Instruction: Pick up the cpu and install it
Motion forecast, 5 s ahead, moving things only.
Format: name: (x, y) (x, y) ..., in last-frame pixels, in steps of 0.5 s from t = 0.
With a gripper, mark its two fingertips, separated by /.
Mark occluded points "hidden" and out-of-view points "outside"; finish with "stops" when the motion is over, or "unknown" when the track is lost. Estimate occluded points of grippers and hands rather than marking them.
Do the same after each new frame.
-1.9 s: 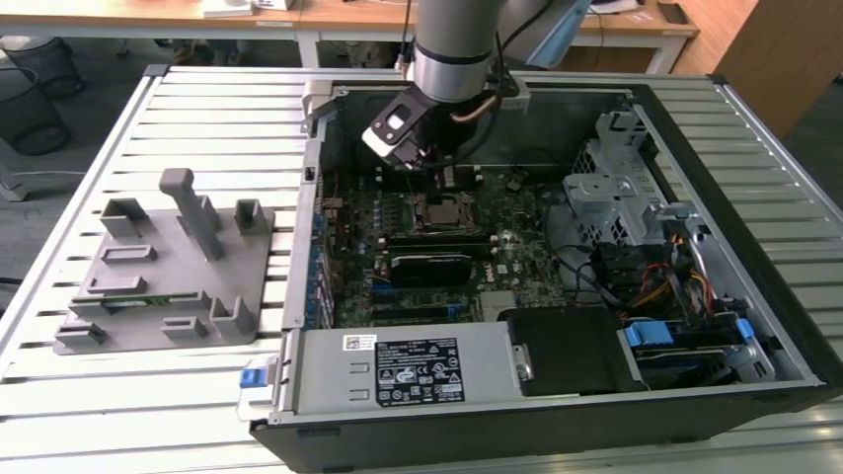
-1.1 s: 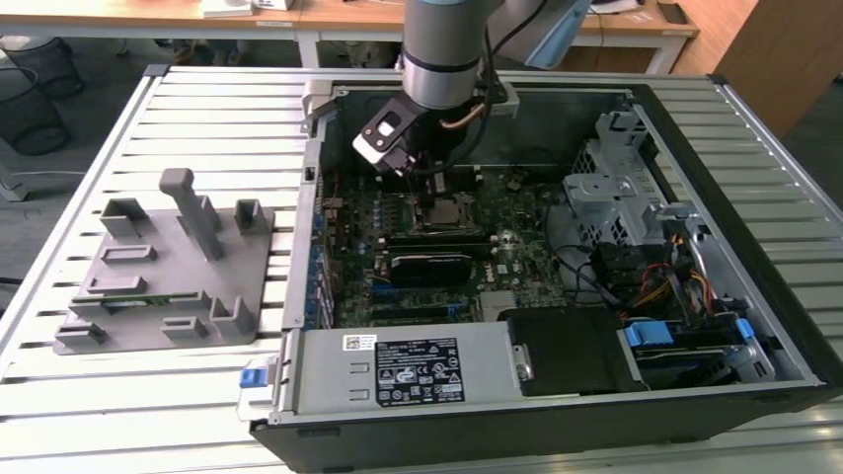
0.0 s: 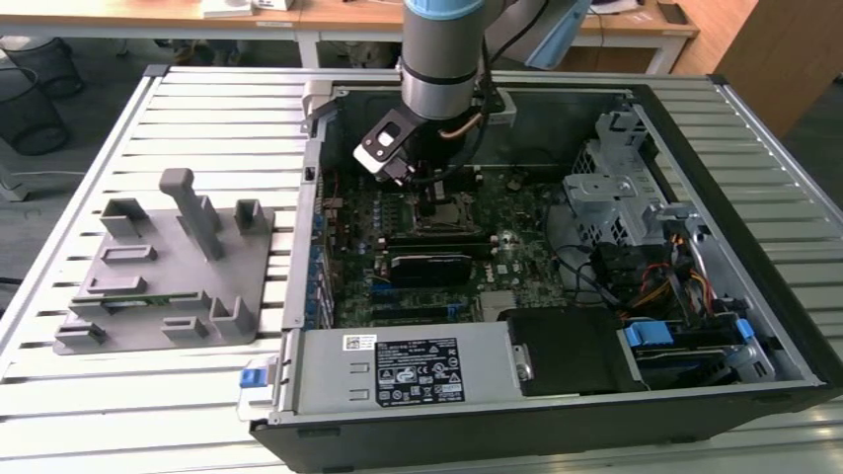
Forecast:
gripper: (426, 220)/(426, 220) (426, 220)/(426, 220) (428, 220)/(428, 220) (430, 219)/(430, 219) (430, 212)/(430, 212) (431, 206)/(431, 206) (435, 206)/(435, 206) (442, 206)/(442, 205) (448, 206)/(448, 205) stops

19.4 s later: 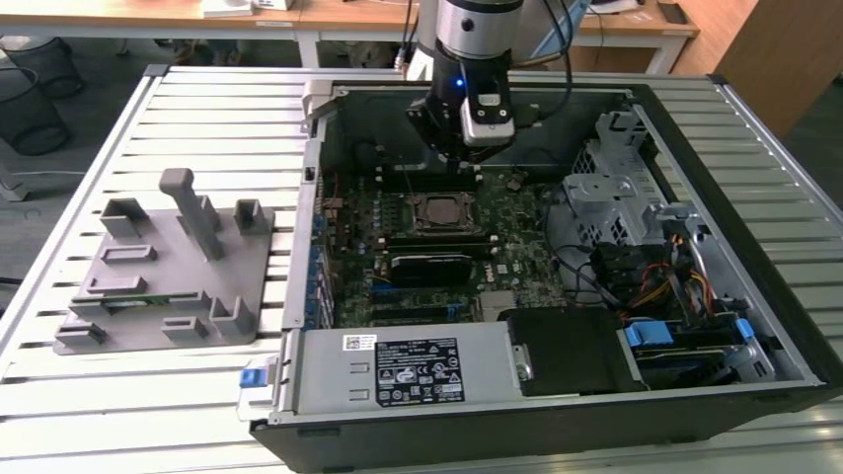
gripper: (452, 185)/(452, 185) (452, 185)/(452, 185) (454, 186)/(454, 186) (455, 186)/(454, 186) (454, 186)/(454, 186) (454, 186)/(454, 186) (442, 186)/(442, 186) (434, 187)/(433, 187) (425, 187)/(425, 187) (416, 187)/(415, 187) (406, 188)/(406, 188)

